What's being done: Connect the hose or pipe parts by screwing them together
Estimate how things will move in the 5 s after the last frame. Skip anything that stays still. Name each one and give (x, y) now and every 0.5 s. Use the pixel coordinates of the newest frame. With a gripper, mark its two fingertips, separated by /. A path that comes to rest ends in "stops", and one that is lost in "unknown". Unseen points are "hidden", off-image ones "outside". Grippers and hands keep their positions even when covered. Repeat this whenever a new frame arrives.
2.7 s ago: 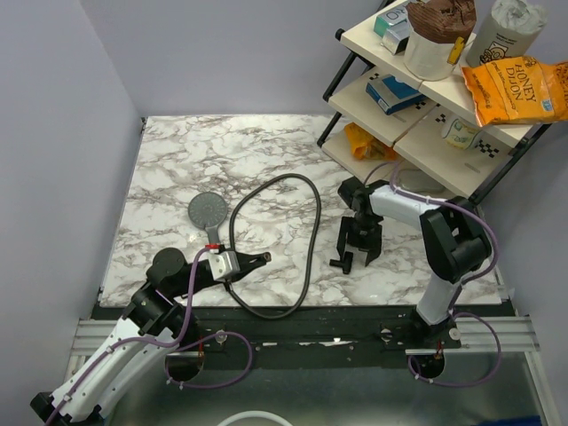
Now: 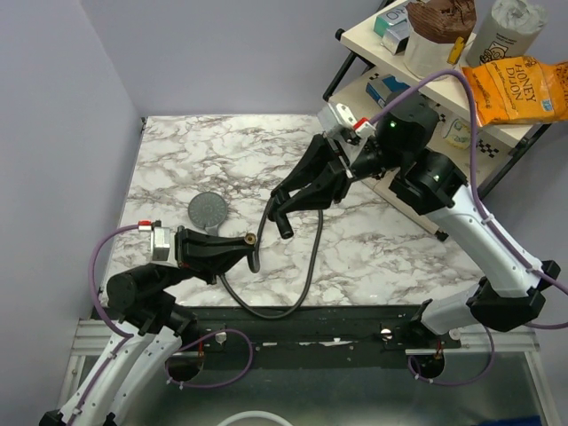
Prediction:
black T-shaped pipe fitting: (281, 217) (273, 228) (264, 236) (259, 237) (255, 238) (255, 239) (256, 240) (257, 238) (257, 237) stops
robot's right gripper: (278, 206)/(273, 195) (266, 218)/(260, 208) (259, 229)/(252, 219) (252, 232)/(245, 223) (249, 232)/(242, 223) (249, 233)/(242, 224) (250, 234)/(244, 224) (253, 232)/(246, 222) (253, 230)/(246, 221) stops

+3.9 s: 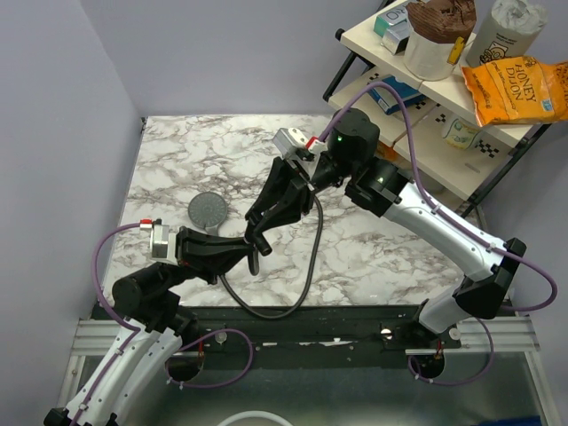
black T-shaped pipe fitting: (257, 237) (259, 236) (261, 235) (260, 231) (256, 225) (252, 220) (250, 218) (251, 222) (253, 228) (254, 236) (256, 243)
robot's left gripper: (252, 243)/(252, 243) (254, 241)/(254, 241) (256, 238)/(256, 238) (257, 235)/(257, 235) (255, 229)/(255, 229) (253, 222)/(253, 222) (253, 219)/(253, 219) (256, 225)/(256, 225) (256, 230)/(256, 230) (256, 235)/(256, 235) (256, 245)/(256, 245)
robot's right gripper: (253, 230)/(246, 221) (254, 229)/(248, 220) (256, 228)/(250, 219) (255, 225)/(251, 216) (251, 216)/(248, 208) (247, 209)/(247, 201) (243, 207)/(245, 199) (245, 211)/(248, 203) (247, 217)/(248, 208) (246, 224)/(246, 215) (250, 237)/(246, 227)

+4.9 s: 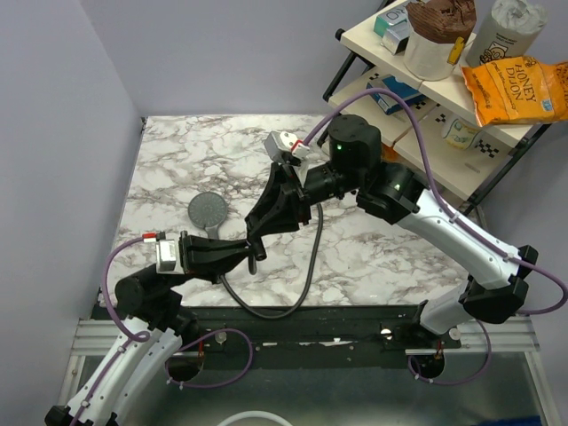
black T-shaped pipe fitting: (256, 242) (262, 248) (269, 253) (263, 252) (259, 247) (256, 245) (254, 244) (252, 245) (262, 243) (310, 234) (350, 245)
dark grey shower hose: (271, 252) (271, 253) (271, 253) (271, 254) (271, 254) (271, 254) (271, 254) (271, 264) (273, 256) stops
robot's left gripper: (256, 243)/(256, 243) (256, 241)/(257, 252) (259, 232)/(262, 263) (259, 235)/(259, 268) (259, 240)/(259, 265) (261, 241)/(261, 261) (261, 245)/(261, 252) (260, 239)/(261, 256) (262, 242)/(263, 248) (293, 248)/(296, 260) (310, 249)/(314, 256)
robot's right gripper: (249, 234)/(246, 225) (253, 240)/(248, 230) (261, 247)/(255, 237) (258, 250)/(252, 241) (251, 241)/(246, 231) (248, 238)/(243, 229) (246, 240)/(241, 231) (242, 241)/(238, 232) (251, 236)/(249, 227) (322, 196)/(328, 194) (356, 233)/(363, 235)

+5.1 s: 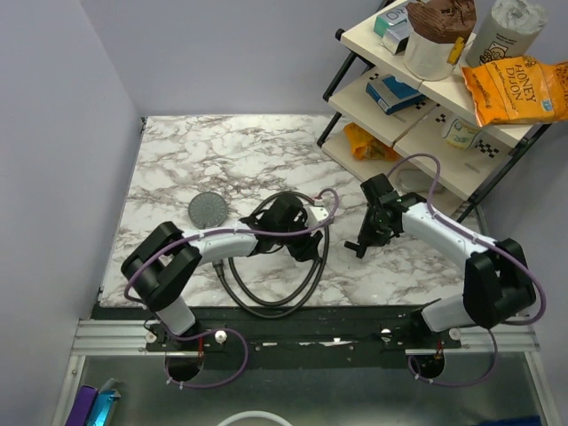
robot's left gripper: (315, 249)/(319, 256) (320, 254)/(325, 261) (314, 255)/(318, 259) (313, 254)/(321, 260) (312, 258)/(320, 263) (316, 257)/(321, 260) (315, 258)/(324, 264) (320, 264)/(320, 264) (324, 264)/(324, 264) (309, 265)/(317, 281) (314, 268)/(324, 282)
robot's right gripper: (362, 240)/(368, 243) (368, 248)/(375, 251) (361, 243)/(377, 252) (360, 243)/(377, 252) (360, 242)/(375, 251) (359, 246)/(374, 255) (359, 245)/(374, 254) (359, 245)/(373, 253) (360, 243)/(372, 250) stops

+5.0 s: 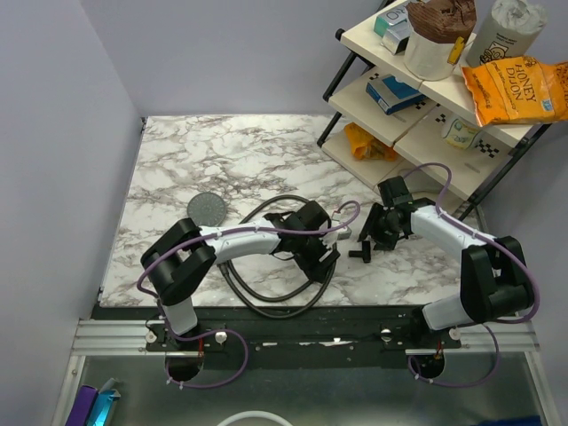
robot's left gripper: (315, 266)/(325, 281) (313, 268)/(319, 283) (292, 259)/(292, 269) (295, 260)/(289, 277) (297, 262)/(300, 275) (294, 251)/(306, 262) (292, 258)/(306, 269) (295, 261)/(306, 268) (298, 265)/(305, 271) (303, 269)/(303, 269) (311, 261)/(311, 261)
robot's right gripper: (361, 239)/(376, 247) (361, 237)/(375, 245) (360, 235)/(373, 243) (360, 235)/(373, 243) (360, 235)/(374, 242) (361, 232)/(374, 239) (362, 230)/(376, 238) stops

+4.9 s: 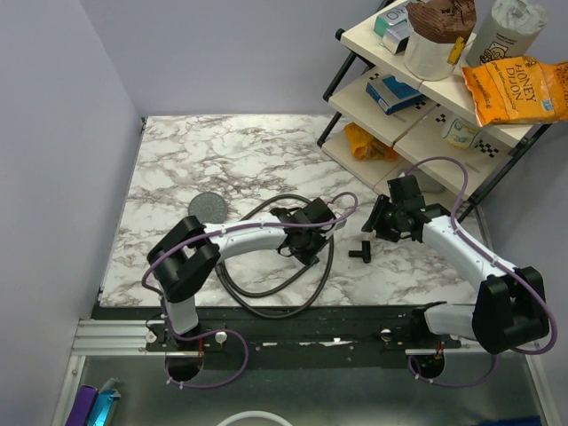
black T-shaped pipe fitting: (362, 252) (362, 252) (362, 252) (362, 252) (362, 252) (362, 252) (362, 252) (362, 252) (362, 252) (362, 252) (346, 209)
robot's left gripper: (311, 262)/(311, 262) (300, 265)/(305, 271) (313, 252)/(325, 261) (315, 258)/(326, 267) (317, 257)/(327, 264) (320, 259)/(327, 264) (322, 263)/(326, 266) (324, 265)/(328, 269) (319, 261)/(322, 265) (321, 237)/(324, 242) (289, 188)/(292, 194)
robot's right gripper: (365, 228)/(378, 234) (368, 228)/(382, 235) (367, 229)/(382, 236) (368, 227)/(382, 234) (368, 228)/(382, 235) (369, 228)/(382, 235) (369, 229)/(382, 235) (369, 232)/(382, 238) (364, 237)/(378, 242) (361, 246)/(373, 250) (358, 247)/(363, 248)

